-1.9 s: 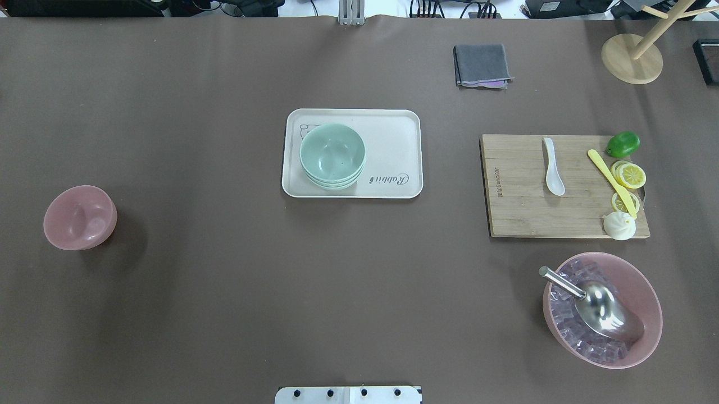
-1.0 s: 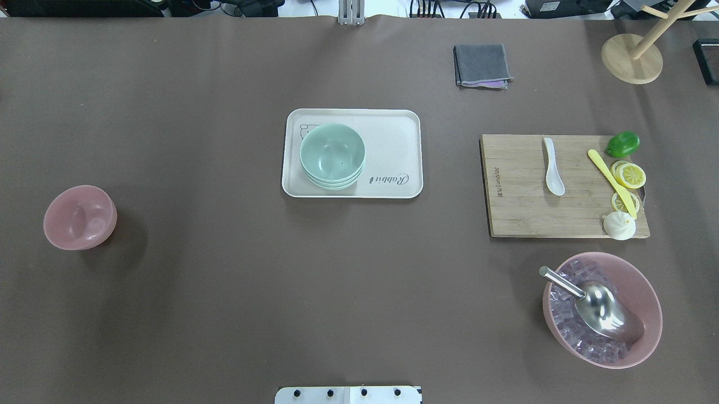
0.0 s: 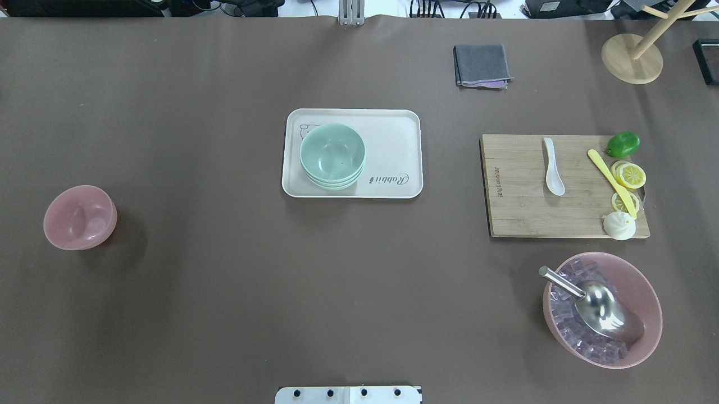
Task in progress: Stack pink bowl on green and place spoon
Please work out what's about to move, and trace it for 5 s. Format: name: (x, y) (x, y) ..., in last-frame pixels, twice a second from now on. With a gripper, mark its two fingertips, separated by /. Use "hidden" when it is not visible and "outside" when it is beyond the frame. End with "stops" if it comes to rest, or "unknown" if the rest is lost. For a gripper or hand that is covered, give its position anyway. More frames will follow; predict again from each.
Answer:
robot's left gripper: outside outside outside outside outside outside outside outside outside outside (8, 170)/(47, 168)

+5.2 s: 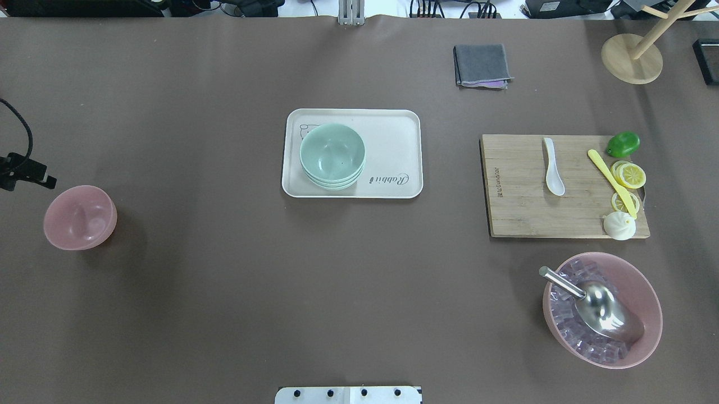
small pink bowl: (80, 218) (80, 218) (80, 218) (89, 210) (125, 176) (182, 116) (212, 88) (218, 84) stops
robot's left gripper: (15, 186)/(53, 184) (26, 209)/(60, 210) (43, 214)/(60, 215) (59, 218)/(60, 218) (98, 185)/(100, 184) (155, 135)/(157, 134) (183, 112)/(184, 111) (190, 107)/(191, 106) stops
robot's right gripper: outside outside outside outside (706, 131)/outside (621, 124)/(663, 130) (570, 140)/(612, 144) (543, 151)/(583, 153) (538, 159)/(577, 160) (542, 161)/(573, 162) (551, 162)/(559, 162)

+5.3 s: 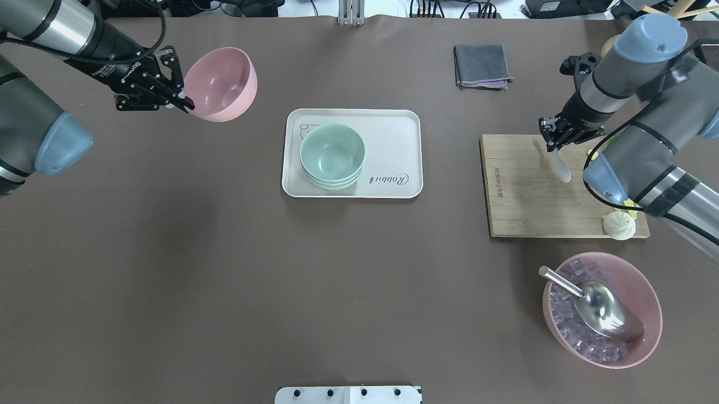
small pink bowl: (220, 85) (255, 95) (313, 121) (331, 140) (333, 143) (333, 149) stops
white soup spoon: (559, 159) (556, 132) (550, 114) (537, 101) (536, 100) (531, 99) (477, 93) (422, 87) (362, 110) (331, 133) (332, 138)
robot's left gripper: (192, 109)/(194, 107) (242, 128)/(243, 127) (291, 144)/(292, 143) (302, 159)/(304, 158) (305, 160)/(306, 159) (300, 158)/(317, 148) (287, 152)/(322, 131) (231, 137)/(266, 117) (180, 122)/(216, 103) stops
robot's right gripper: (552, 151)/(555, 151) (549, 118)/(552, 119) (541, 103)/(544, 103) (530, 92)/(533, 93) (528, 92)/(531, 92) (528, 91)/(531, 92) (509, 83)/(512, 84) (418, 65)/(421, 67) (350, 102)/(353, 104) (338, 122)/(340, 123) (330, 111)/(356, 123)

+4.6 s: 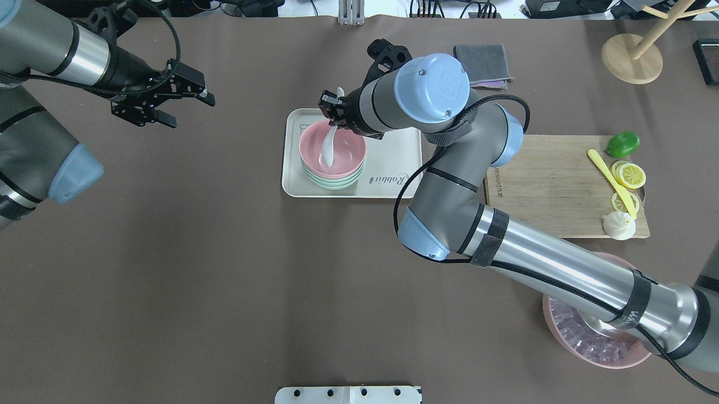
robot's left gripper: (178, 122)/(213, 103) (180, 119)/(215, 102) (120, 66)/(156, 48) outside outside outside outside outside stops
robot's right gripper: (337, 122)/(342, 124) (332, 101)/(368, 118) (420, 78)/(464, 86) (564, 103)/(615, 90) (668, 139)/outside outside outside outside stops

